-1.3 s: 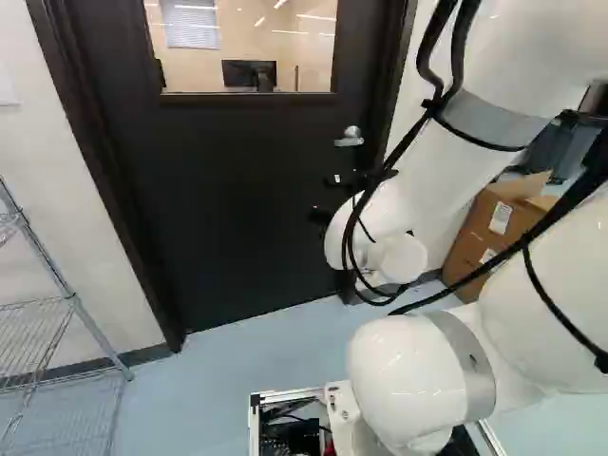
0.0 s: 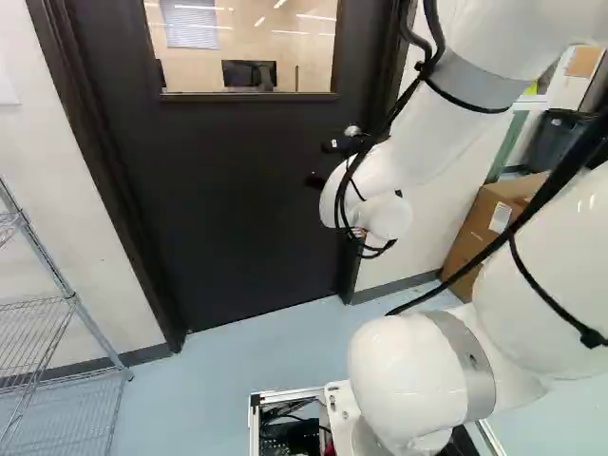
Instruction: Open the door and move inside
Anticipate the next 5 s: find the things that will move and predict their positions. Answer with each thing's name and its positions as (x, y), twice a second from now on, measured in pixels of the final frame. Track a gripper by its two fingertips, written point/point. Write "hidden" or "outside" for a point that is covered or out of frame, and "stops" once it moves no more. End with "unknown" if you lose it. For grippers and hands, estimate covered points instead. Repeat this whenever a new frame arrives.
robot's right gripper: (312, 174)/(352, 173) (310, 158)/(349, 157) (310, 143)/(348, 142) (312, 128)/(350, 129) (311, 122)/(347, 123) (311, 130)/(346, 131) (311, 140)/(345, 141) (310, 150)/(344, 150) (310, 159)/(343, 159) (311, 164)/(344, 164) (319, 165)/(351, 172)

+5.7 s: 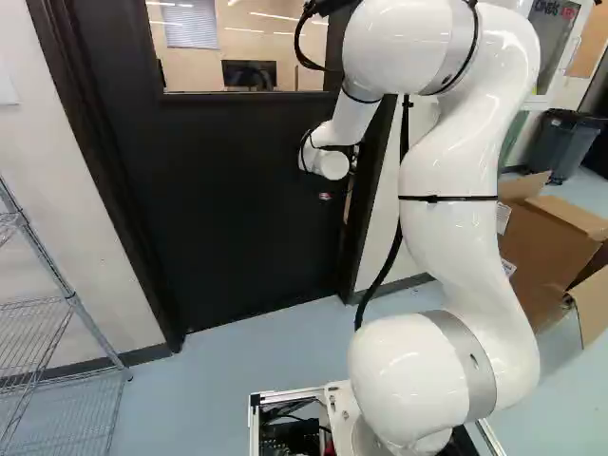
dark door with window: (237, 143) (233, 142) (229, 140) (225, 139) (223, 138) (217, 136) (210, 134) stops
robot's right gripper: (313, 162)/(343, 170) (307, 158)/(335, 166) (300, 154)/(328, 162) (291, 153)/(319, 160) (275, 158)/(303, 160) (258, 165)/(285, 161) (250, 163)/(276, 158) (248, 165)/(275, 160) (250, 169)/(277, 163) (257, 173)/(285, 167) (264, 177)/(293, 171)

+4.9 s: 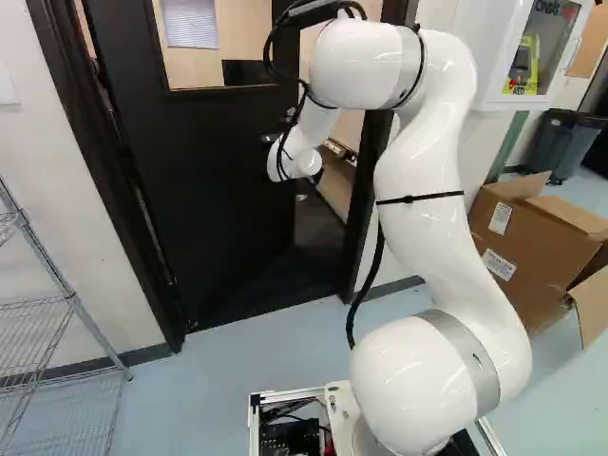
dark door with window: (207, 133) (207, 133) (207, 133) (207, 133) (207, 133) (207, 133) (208, 133) (213, 135) (229, 137) (240, 140) (241, 143)
robot's right gripper: (263, 176)/(291, 170) (270, 177)/(299, 171) (276, 173)/(307, 168) (285, 175)/(317, 169) (290, 173)/(324, 169) stops

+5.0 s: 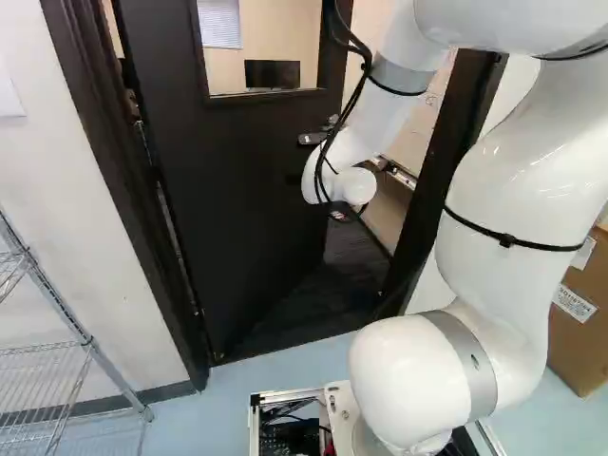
dark door with window: (241, 143) (245, 148) (248, 152) (248, 152) (244, 151) (237, 149) (228, 147) (218, 145) (208, 143) (199, 142) (190, 141)
robot's right gripper: (292, 175)/(326, 170) (292, 175)/(326, 170) (292, 175)/(326, 170) (292, 175)/(326, 170) (286, 171)/(320, 167) (278, 168)/(311, 163) (269, 164)/(300, 160) (257, 162)/(288, 157) (247, 160)/(277, 155) (236, 158)/(265, 152) (222, 159)/(252, 152)

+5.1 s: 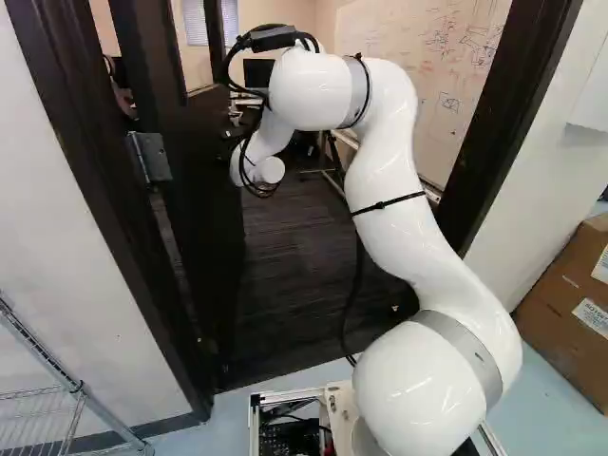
dark door with window: (188, 141) (179, 141) (169, 141) (159, 141) (153, 142) stops
robot's right gripper: (220, 159)/(249, 152) (206, 162)/(235, 152) (193, 167)/(222, 154) (183, 168)/(212, 155) (185, 168)/(214, 155) (197, 168)/(226, 155) (211, 167)/(239, 155) (226, 165)/(254, 155) (241, 163)/(271, 155) (257, 160)/(287, 156) (271, 159)/(301, 157)

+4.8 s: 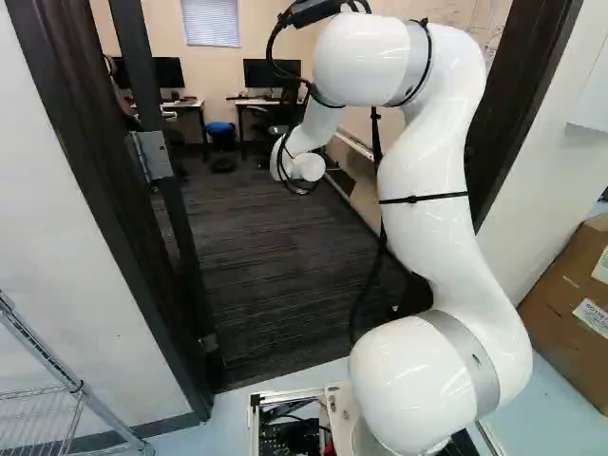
robot's right gripper: (266, 160)/(296, 157) (271, 160)/(301, 157) (274, 160)/(305, 157) (280, 162)/(312, 160) (289, 168)/(323, 166) (300, 180)/(337, 178) (308, 193)/(347, 191) (313, 203)/(353, 201) stops

